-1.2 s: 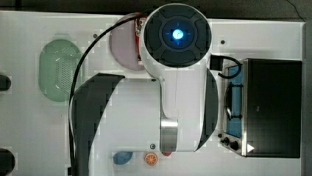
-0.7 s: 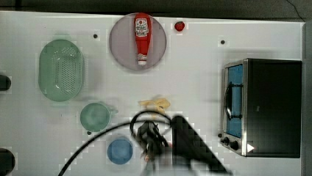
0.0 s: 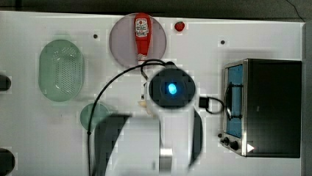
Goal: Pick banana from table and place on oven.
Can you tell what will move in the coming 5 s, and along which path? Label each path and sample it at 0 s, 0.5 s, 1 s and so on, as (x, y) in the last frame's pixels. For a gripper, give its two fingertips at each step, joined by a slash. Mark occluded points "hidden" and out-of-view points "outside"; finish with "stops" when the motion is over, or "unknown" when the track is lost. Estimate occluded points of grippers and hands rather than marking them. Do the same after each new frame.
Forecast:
yellow peeled toy banana: (157, 105) (157, 105) (157, 105) hidden hidden hidden hidden hidden (276, 106) hidden hidden
gripper: (172, 116)/(155, 94) (171, 117)/(157, 99) (168, 103)/(155, 85) (156, 120)/(146, 106) (153, 111)/(149, 106) (154, 101)/(150, 96) (165, 90)/(160, 82) (216, 90)/(212, 79) (281, 115)/(277, 106) (293, 122)/(284, 112) (292, 118)/(270, 100)

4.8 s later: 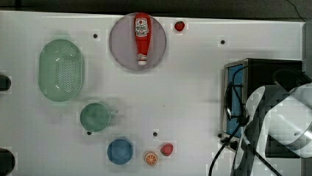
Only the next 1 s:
gripper: (286, 119)/(269, 103) (295, 122)/(270, 102) (272, 107)/(245, 80)

